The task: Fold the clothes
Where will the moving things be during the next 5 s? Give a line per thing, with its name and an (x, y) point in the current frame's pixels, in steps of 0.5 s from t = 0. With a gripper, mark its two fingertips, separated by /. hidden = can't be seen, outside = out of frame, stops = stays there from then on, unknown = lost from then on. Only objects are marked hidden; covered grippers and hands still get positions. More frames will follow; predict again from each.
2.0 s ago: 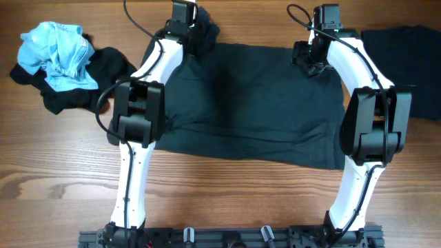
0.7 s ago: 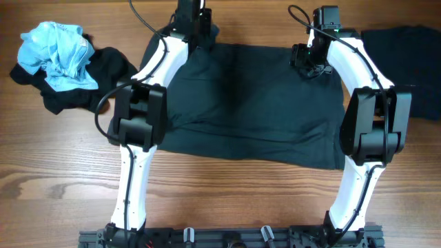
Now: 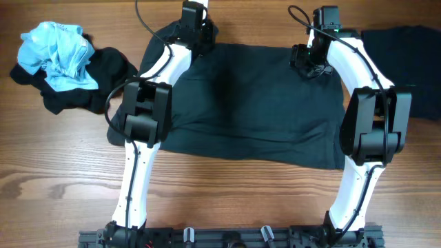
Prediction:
dark green Nike T-shirt: (234, 101) (234, 101) (234, 101) (234, 101) (234, 101) (231, 107) (230, 112) (228, 115) (227, 119) (227, 121) (226, 116)
robot's left gripper: (202, 22)/(205, 22) (198, 12)/(198, 12) (203, 20)/(203, 20) (194, 14)/(194, 14) (181, 18)/(181, 18) (168, 26)/(168, 26) (149, 64)/(149, 64) (137, 69)/(148, 69) (123, 69)/(150, 68) (124, 62)/(153, 56) (124, 57)/(154, 50)
robot's right gripper: (292, 64)/(314, 67) (300, 55)/(323, 60) (310, 45)/(332, 49) (314, 53)/(334, 57) (324, 58)/(324, 58) (330, 64)/(331, 64) (327, 93)/(327, 93) (314, 102)/(337, 109) (329, 100)/(355, 112) (331, 116)/(349, 123) (329, 109)/(330, 109)

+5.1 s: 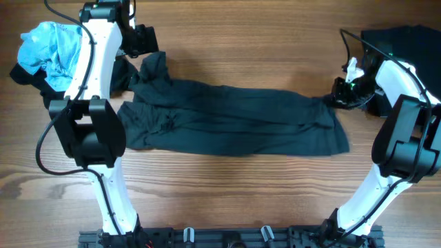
dark green Nike T-shirt: (226, 115) (227, 110) (227, 110) (227, 110) (239, 104) (272, 101) (271, 102) (249, 103) stops
robot's left gripper: (124, 54)/(154, 48) (125, 48)/(153, 42) (133, 59)/(162, 51) (134, 60)/(162, 52) (129, 52)/(157, 44) (118, 44)/(148, 35) (117, 43)/(147, 34) (115, 43)/(148, 33) (115, 38)/(147, 28) stops
robot's right gripper: (330, 103)/(330, 104) (327, 82)/(340, 87) (324, 88)/(342, 93) (325, 104)/(343, 108) (333, 97)/(333, 98) (382, 78)/(382, 78) (350, 75)/(350, 75) (290, 82)/(291, 82) (279, 90)/(293, 91) (268, 84)/(286, 84) (264, 91)/(277, 90)

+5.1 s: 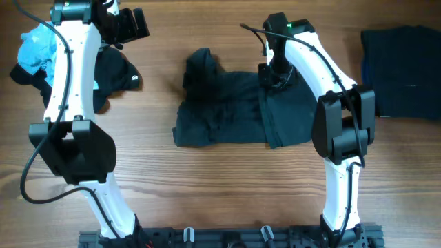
dark green Nike T-shirt: (251, 105) (251, 102) (251, 100) (251, 99) (251, 99) (251, 99) (247, 99) (241, 100) (207, 98) (194, 90) (209, 86)
robot's left gripper: (115, 39)/(147, 30) (115, 39)/(147, 30) (115, 41)/(147, 31) (126, 63)/(151, 53) (159, 95)/(180, 84) (175, 103)/(196, 95) (193, 96)/(211, 93) (205, 101)/(205, 101) (148, 91)/(149, 91) (159, 63)/(159, 63) (194, 58)/(194, 58)
robot's right gripper: (267, 91)/(275, 91) (269, 80)/(269, 80) (268, 60)/(269, 60) (260, 55)/(291, 55) (269, 51)/(301, 51) (271, 57)/(303, 56) (271, 59)/(304, 58) (272, 60)/(305, 59) (276, 56)/(306, 56) (268, 73)/(269, 73) (255, 91)/(255, 91)

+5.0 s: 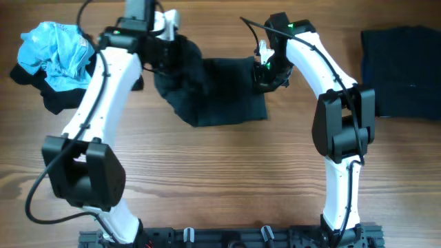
dark green Nike T-shirt: (209, 86) (224, 87) (228, 86) (233, 85) (233, 85) (233, 85) (233, 85) (233, 85) (234, 85) stops
robot's left gripper: (194, 58)/(194, 58) (223, 57)/(223, 57) (249, 71)/(274, 76) (220, 32)/(245, 32) (129, 30)/(154, 15) (127, 34)/(154, 23) (124, 34)/(152, 23) (124, 34)/(152, 23) (123, 34)/(152, 22) (120, 34)/(150, 22) (116, 30)/(147, 19)
robot's right gripper: (255, 91)/(255, 91) (307, 34)/(307, 34) (319, 32)/(319, 32) (319, 32)/(320, 33) (238, 61)/(256, 56) (225, 69)/(241, 60) (225, 72)/(238, 65) (228, 78)/(228, 78) (254, 107)/(254, 107) (277, 104)/(282, 105) (237, 80)/(257, 76)

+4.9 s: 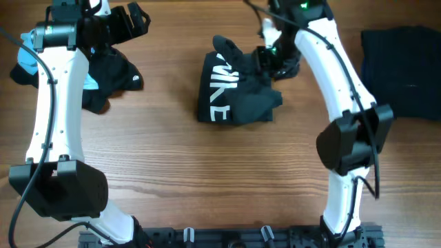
dark green Nike T-shirt: (237, 85) (237, 85) (237, 85) (240, 84) (243, 83) (243, 83) (244, 83) (244, 83) (244, 83) (244, 83) (251, 87)
robot's left gripper: (117, 31)/(148, 19) (115, 30)/(146, 19) (115, 30)/(146, 19) (115, 31)/(146, 19) (111, 29)/(143, 17) (115, 41)/(147, 29) (122, 42)/(154, 30) (122, 41)/(154, 30) (120, 41)/(152, 32) (94, 41)/(125, 28) (87, 39)/(118, 26)
robot's right gripper: (251, 79)/(271, 78) (229, 96)/(240, 90) (235, 96)/(235, 96) (285, 85)/(285, 85) (272, 83)/(290, 89) (241, 52)/(256, 51) (270, 62)/(286, 64) (279, 64)/(305, 71) (265, 65)/(273, 66) (219, 105)/(219, 105) (234, 118)/(234, 118)

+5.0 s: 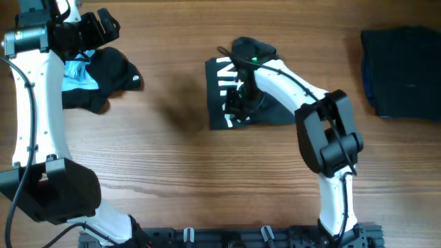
dark green Nike T-shirt: (251, 87) (295, 53) (311, 59) (326, 62) (296, 69) (287, 73) (287, 73) (287, 73) (279, 72) (254, 69) (285, 53)
robot's right gripper: (234, 118)/(234, 118) (278, 83)/(278, 83) (280, 113)/(280, 113) (321, 93)/(321, 93) (271, 91)/(271, 91) (252, 74)/(258, 75) (277, 48)/(298, 55) (312, 64)/(328, 78) (296, 65)/(308, 79) (269, 72)/(270, 73) (296, 38)/(296, 38)

